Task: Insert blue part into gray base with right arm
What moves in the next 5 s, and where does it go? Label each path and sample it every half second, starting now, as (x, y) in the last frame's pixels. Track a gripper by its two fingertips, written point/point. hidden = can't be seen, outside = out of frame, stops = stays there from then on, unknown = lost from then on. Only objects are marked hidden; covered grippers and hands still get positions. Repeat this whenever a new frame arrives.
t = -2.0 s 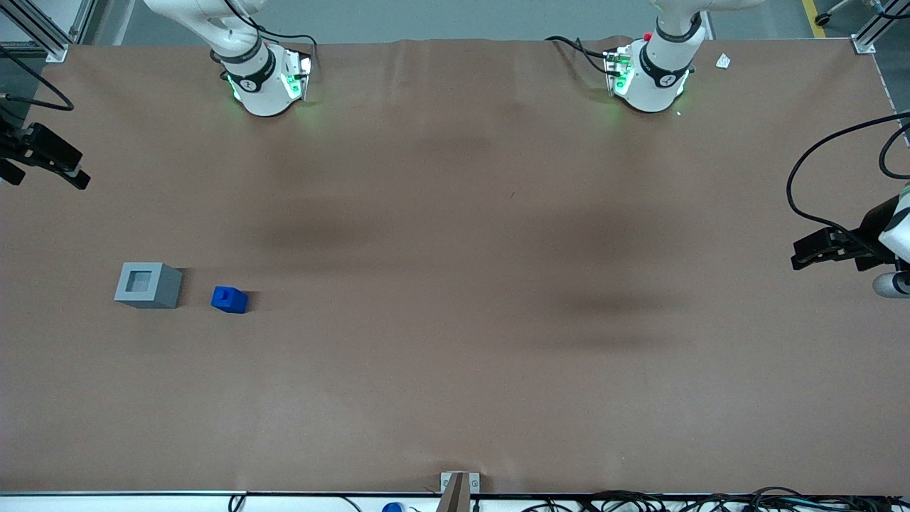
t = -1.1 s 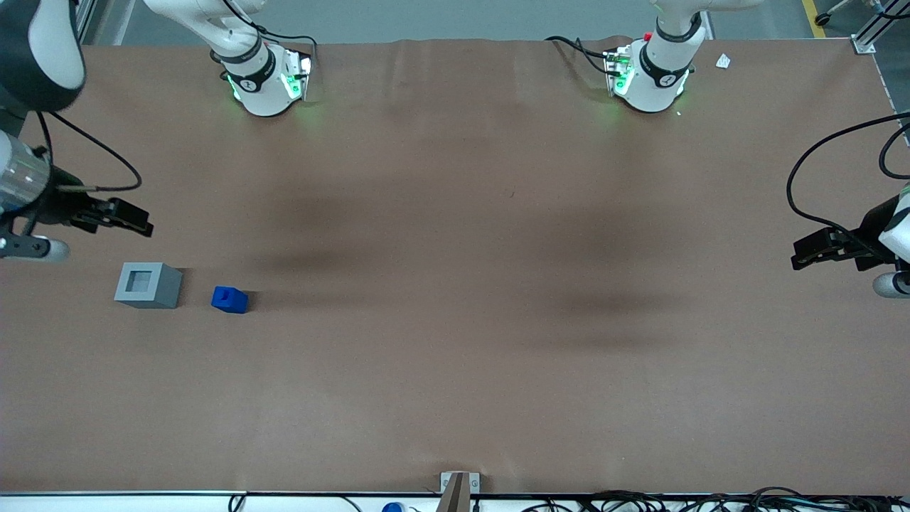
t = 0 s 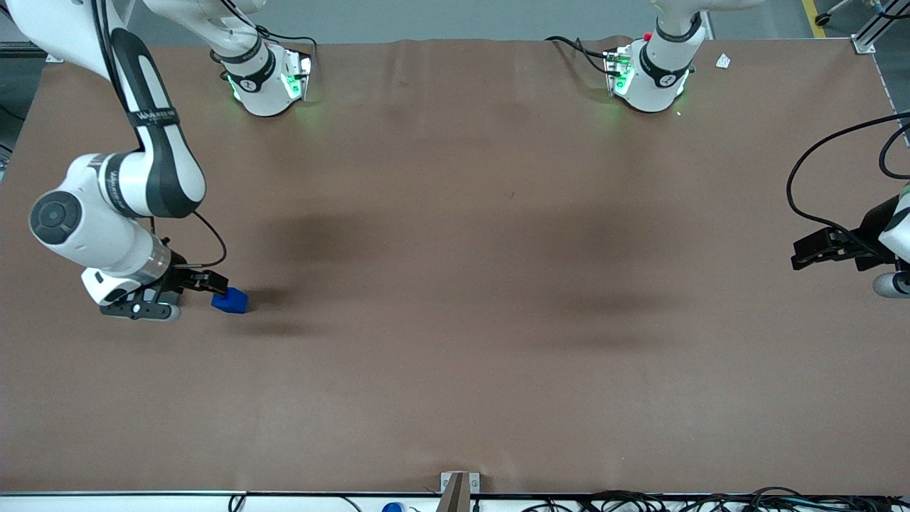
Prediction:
blue part: (230, 300) (230, 300) (230, 300) (230, 300) (232, 301) (230, 301) (203, 294) (175, 286) (148, 278) (130, 275) (122, 276)
left gripper: (226, 280)/(226, 292) (238, 287)/(237, 299) (246, 291)/(245, 303) (244, 290)/(243, 302) (238, 290)/(236, 302) (236, 290)/(234, 301) (206, 282)/(205, 294) (177, 274)/(175, 287) (148, 268)/(146, 281) (128, 264)/(127, 277) (119, 264)/(117, 277)

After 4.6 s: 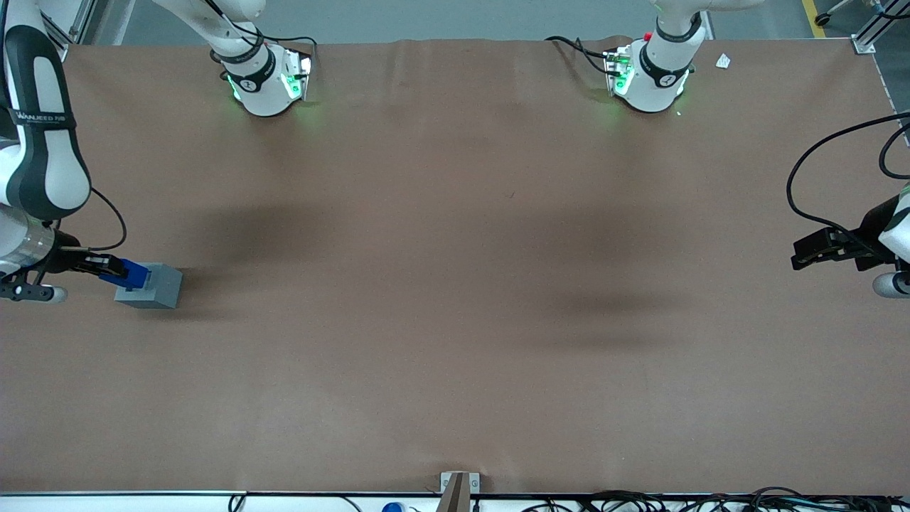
left gripper: (125, 263)/(124, 276) (118, 265)/(117, 277) (123, 266)/(123, 278) (128, 267)/(127, 279) (131, 266)/(130, 279) (132, 267)/(134, 279) (134, 267)/(137, 280) (133, 260)/(136, 274) (140, 245)/(143, 261) (152, 226)/(156, 244) (115, 206)/(119, 230)

